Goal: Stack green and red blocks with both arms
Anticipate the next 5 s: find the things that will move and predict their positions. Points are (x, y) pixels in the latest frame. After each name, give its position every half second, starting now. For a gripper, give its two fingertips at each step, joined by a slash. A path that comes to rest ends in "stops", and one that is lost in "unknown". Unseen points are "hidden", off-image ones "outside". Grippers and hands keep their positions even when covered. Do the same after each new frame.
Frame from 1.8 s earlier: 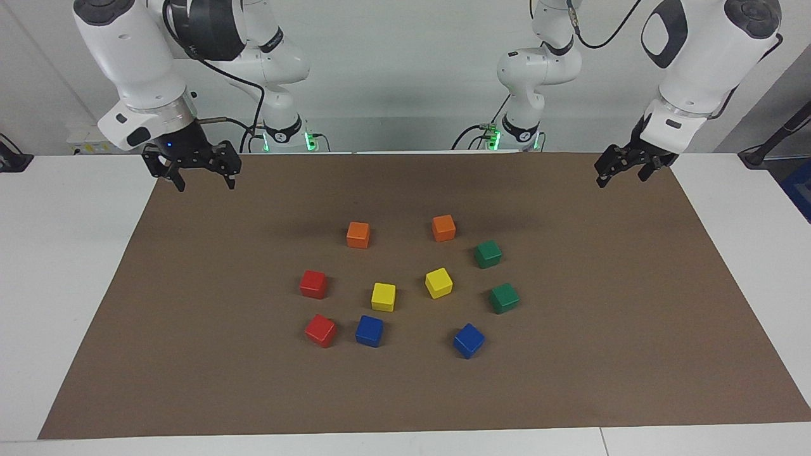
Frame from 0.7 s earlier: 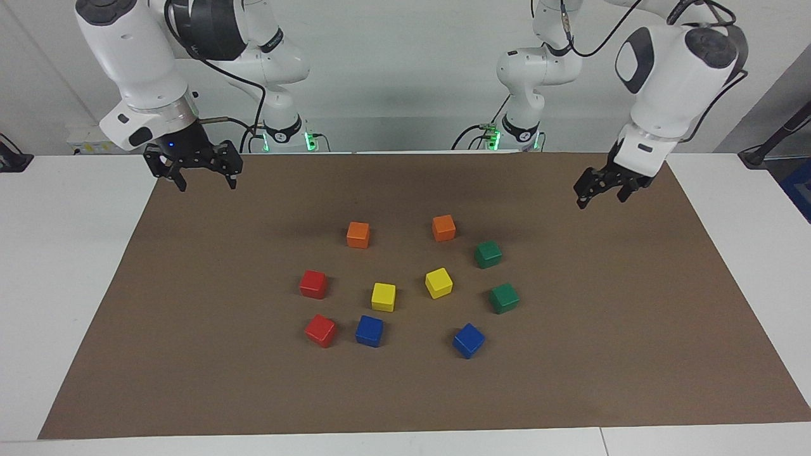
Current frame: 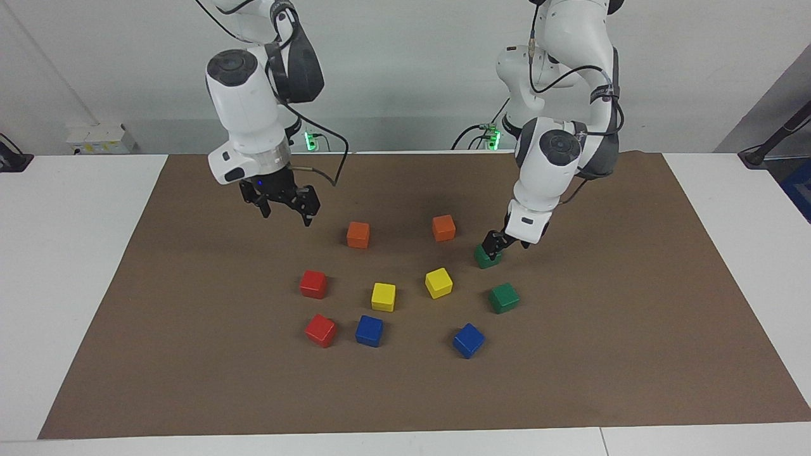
green block: (488, 255) (488, 255) (489, 255) (553, 255) (593, 267) (606, 273) stops
green block: (504, 298) (504, 298) (504, 298) (504, 298) (504, 298) (504, 298) (504, 298) (504, 298) (504, 298) (504, 298) (546, 287)
red block: (313, 284) (313, 284) (313, 284) (313, 284) (310, 284) (282, 281) (238, 279) (222, 279) stops
robot's left gripper: (494, 258)/(524, 246) (483, 259)/(511, 247) (478, 260)/(498, 251) (547, 257)/(565, 250) (601, 265)/(619, 261) (598, 273)/(616, 271) (596, 274)/(628, 270) (545, 295)/(577, 283) (514, 313)/(543, 298) (491, 309)/(518, 295) (514, 300)/(530, 290)
robot's right gripper: (269, 217)/(307, 225) (290, 257)/(323, 270) (296, 271)/(327, 284) (297, 276)/(328, 287) (303, 280)/(323, 286) (287, 280)/(307, 284) (216, 276)/(237, 276) (213, 278)/(234, 277) (201, 277)/(238, 274) (248, 266)/(288, 271) (295, 302)/(331, 313)

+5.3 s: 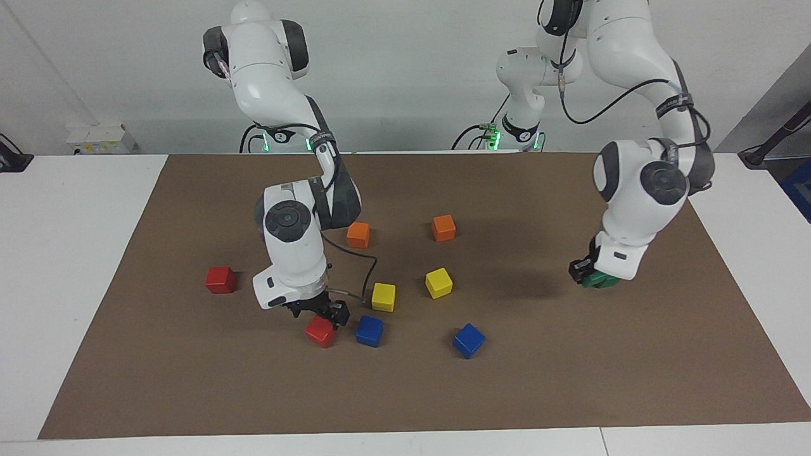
green block: (592, 275) (628, 263) (621, 263) stops
red block: (321, 331) (321, 331) (319, 331) (308, 327) (223, 275) (203, 263) (207, 268) stops
robot's left gripper: (577, 280)/(596, 272) (615, 266)/(634, 264) (607, 268)/(626, 266) (603, 268)/(622, 266) (604, 260)/(637, 256) (623, 188)/(661, 184) (622, 168)/(661, 164) (621, 185)/(661, 182) (621, 170)/(660, 167) stops
robot's right gripper: (299, 315)/(334, 327) (302, 324)/(334, 340) (307, 329)/(331, 341) (302, 328)/(321, 336) (216, 283)/(240, 283) (197, 270)/(219, 268) (202, 276)/(225, 273) (200, 277)/(228, 274) (192, 275)/(230, 271) (176, 224)/(221, 216) (172, 175)/(218, 170)

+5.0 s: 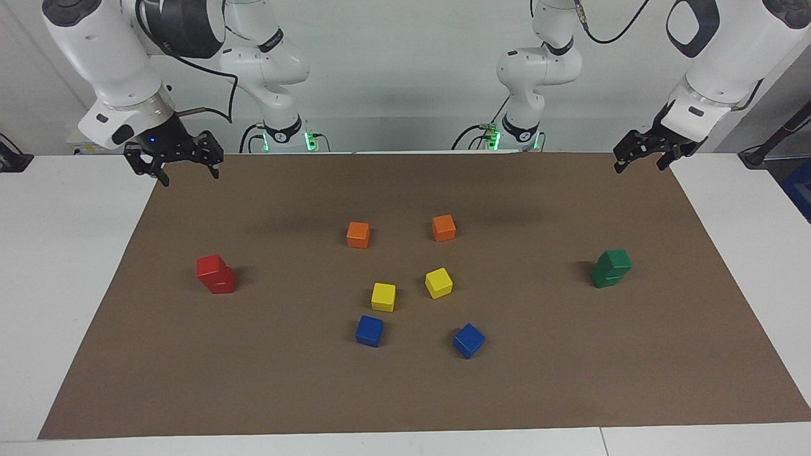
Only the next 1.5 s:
robot's left gripper: (622, 166)/(662, 163) (622, 166)/(662, 162) (622, 166)/(662, 162) (599, 168)/(641, 168)

